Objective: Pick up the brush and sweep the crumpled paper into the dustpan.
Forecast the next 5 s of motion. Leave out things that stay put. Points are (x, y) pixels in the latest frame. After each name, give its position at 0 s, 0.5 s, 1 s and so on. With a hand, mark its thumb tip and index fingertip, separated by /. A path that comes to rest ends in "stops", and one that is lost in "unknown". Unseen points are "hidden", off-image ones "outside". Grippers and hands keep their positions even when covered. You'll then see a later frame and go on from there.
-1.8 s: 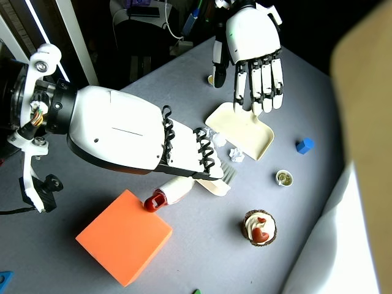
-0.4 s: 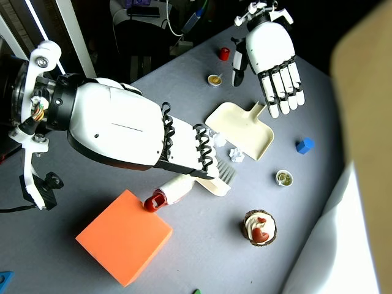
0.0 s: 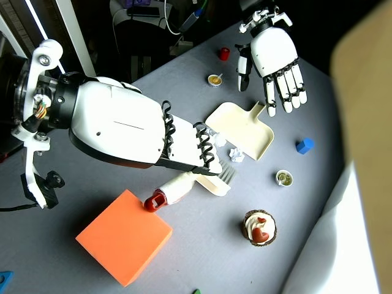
cream dustpan: (241, 129) (241, 129) (241, 129) (237, 125) (236, 122) (241, 126) (242, 133) (245, 135) (242, 136) stops
crumpled white paper: (236, 155) (236, 155) (236, 155) (233, 155) (230, 156) stops
left robot hand: (156, 123)/(213, 143) (156, 124)/(213, 144) (156, 123)/(213, 143) (153, 129)/(215, 146) (149, 133)/(213, 145) (138, 145)/(196, 146) (127, 167)/(207, 157) (130, 165)/(227, 151) (135, 163)/(216, 153) (143, 163)/(210, 158) (157, 177)/(222, 178)
right robot hand: (242, 89)/(272, 115) (242, 100)/(270, 123) (243, 102)/(270, 124) (248, 103)/(267, 120) (254, 104)/(266, 116) (260, 107)/(273, 118) (261, 112)/(274, 123) (263, 114)/(275, 125) (260, 115)/(273, 125) stops

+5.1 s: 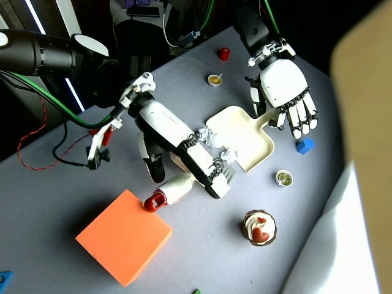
cream brush with red-tipped handle: (192, 175) (192, 175) (190, 174) (188, 170) (194, 171) (211, 147) (210, 116) (198, 128) (208, 125) (216, 119) (221, 115)
left robot hand: (159, 180)/(224, 182) (159, 192)/(220, 203) (159, 198)/(207, 214) (161, 202)/(191, 205) (170, 205)/(192, 198) (190, 186)/(207, 166) (198, 151)/(205, 131) (181, 153)/(190, 139) (197, 147)/(205, 135) (207, 139)/(214, 127) (212, 138)/(220, 125)

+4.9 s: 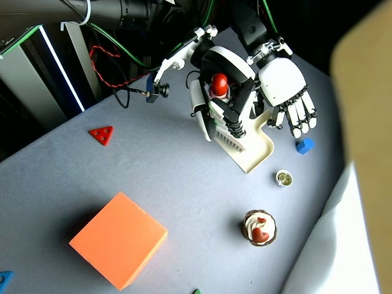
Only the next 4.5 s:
cream brush with red-tipped handle: (221, 116) (225, 113) (222, 132) (219, 150) (226, 151) (192, 170) (184, 174) (183, 180) (184, 185) (189, 188)
cream dustpan: (240, 138) (239, 138) (239, 138) (239, 138) (238, 139) (238, 146) stops
left robot hand: (211, 138)/(219, 126) (216, 137)/(224, 123) (210, 161)/(219, 146) (203, 185)/(214, 170) (208, 190)/(219, 171) (173, 203)/(184, 190) (159, 197)/(179, 202) (162, 201)/(201, 219) (166, 200)/(221, 226) (171, 185)/(233, 197)
right robot hand: (258, 115)/(271, 125) (258, 115)/(271, 126) (258, 115)/(271, 126) (258, 116)/(271, 126) (256, 116)/(269, 127) (254, 119)/(279, 138) (253, 119)/(282, 140) (259, 114)/(293, 136) (262, 111)/(303, 134) (255, 113)/(308, 137)

